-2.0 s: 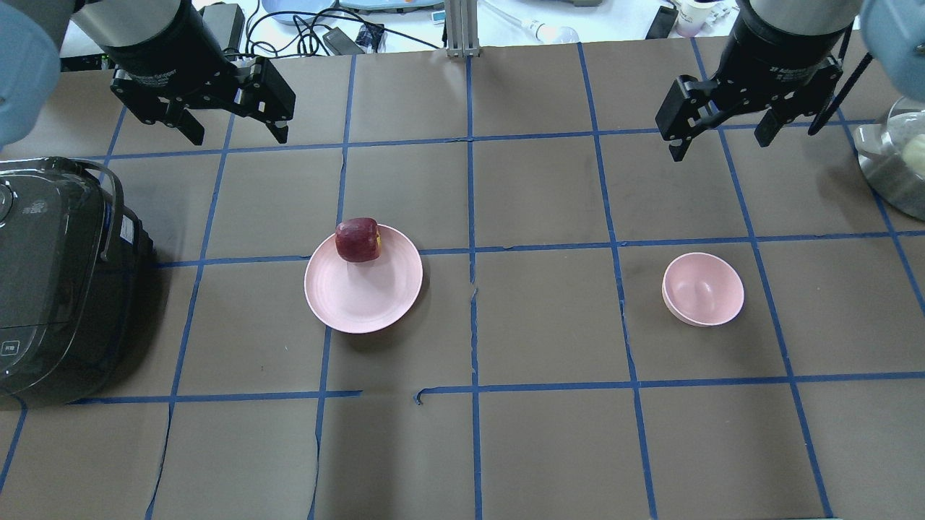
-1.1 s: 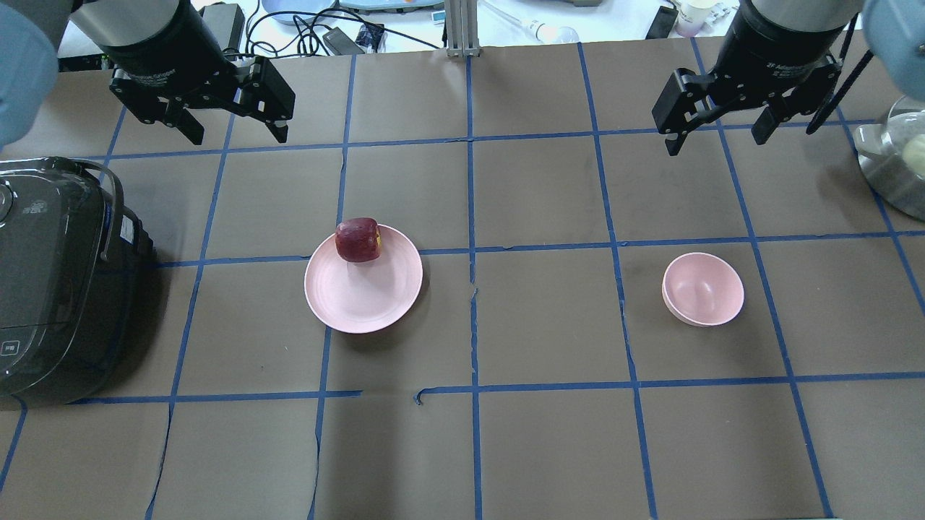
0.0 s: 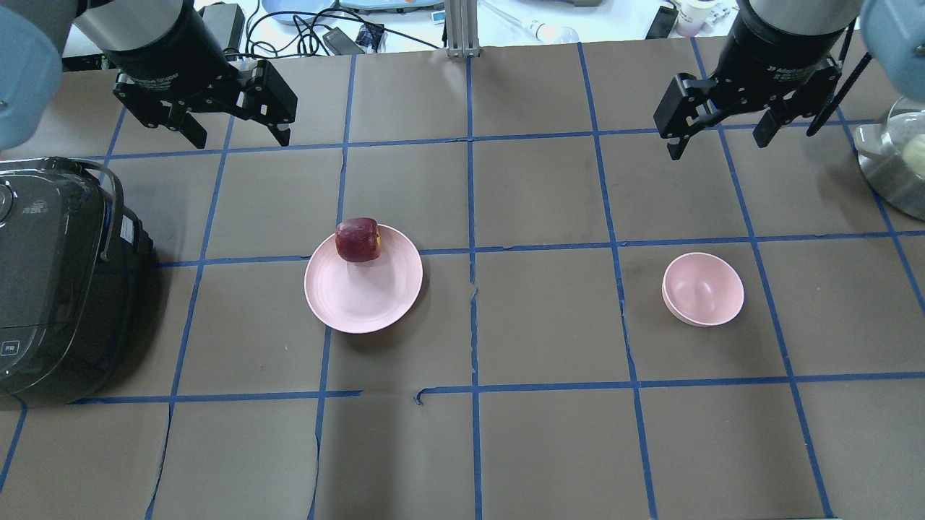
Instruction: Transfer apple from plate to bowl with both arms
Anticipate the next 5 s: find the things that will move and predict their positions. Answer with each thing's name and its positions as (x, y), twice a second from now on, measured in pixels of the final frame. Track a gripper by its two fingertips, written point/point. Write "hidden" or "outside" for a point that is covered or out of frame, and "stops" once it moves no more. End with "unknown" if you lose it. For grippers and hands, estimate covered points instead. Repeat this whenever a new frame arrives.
small pink bowl: (702, 289) (702, 289) (702, 289) (702, 289) (702, 289) (702, 289) (703, 287) (703, 285) (704, 283) (672, 266) (632, 257)
robot's left gripper: (208, 143)/(285, 139) (208, 143)/(284, 140) (209, 144)/(285, 140) (210, 143)/(286, 140) (240, 162)/(309, 156) (291, 197)/(349, 188) (315, 226)/(368, 218) (325, 238)/(376, 230) (330, 244)/(379, 236) stops
robot's right gripper: (675, 153)/(755, 142) (675, 154)/(755, 143) (673, 154)/(753, 143) (674, 154)/(753, 145) (697, 165)/(770, 160) (729, 210)/(791, 206) (718, 253)/(770, 242) (714, 275)/(762, 263) (725, 279)/(740, 276) (715, 261)/(717, 260) (627, 256)/(629, 256)

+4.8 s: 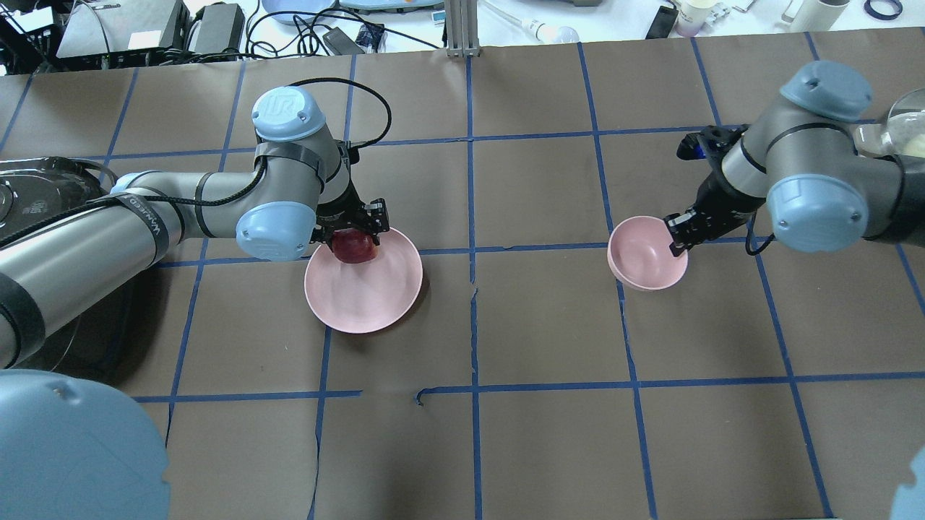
red apple: (354, 243) (354, 236) (354, 229) (354, 222) (423, 229) (498, 238) (554, 253) (564, 266) (562, 269) (561, 273) (563, 280)
small pink bowl: (646, 253) (618, 261) (590, 270) (561, 278) stops
robot's left gripper: (338, 247)/(376, 241) (328, 238)/(368, 233) (318, 231)/(359, 227) (335, 225)/(376, 220) (405, 212)/(447, 202) (486, 231)/(529, 218) (533, 255)/(577, 244) (542, 270)/(586, 261) (533, 266)/(576, 261) (532, 265)/(575, 260) (530, 260)/(582, 253)
robot's right gripper: (677, 251)/(679, 251) (599, 265)/(601, 264) (591, 275)/(594, 274) (580, 251)/(620, 247) (617, 174)/(677, 166) (685, 125)/(753, 122) (707, 102)/(781, 104) (709, 98)/(784, 100) (712, 91)/(787, 93) stops

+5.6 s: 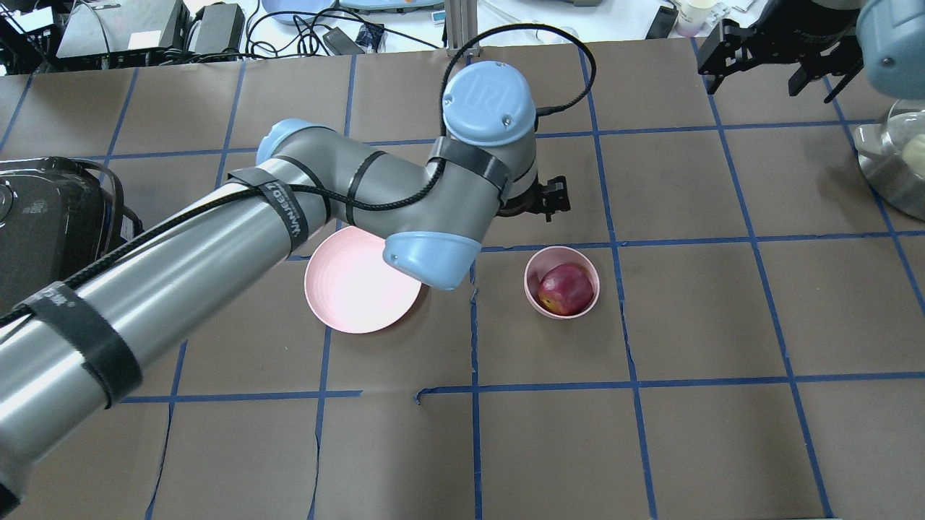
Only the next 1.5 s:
robot's left gripper: (487, 223)/(545, 215) (401, 183)/(461, 174) (277, 161)/(345, 154) (198, 140)/(274, 131)
robot's right gripper: (713, 87)/(789, 89) (710, 101)/(786, 103) (672, 139)/(749, 138) (645, 176)/(724, 178)

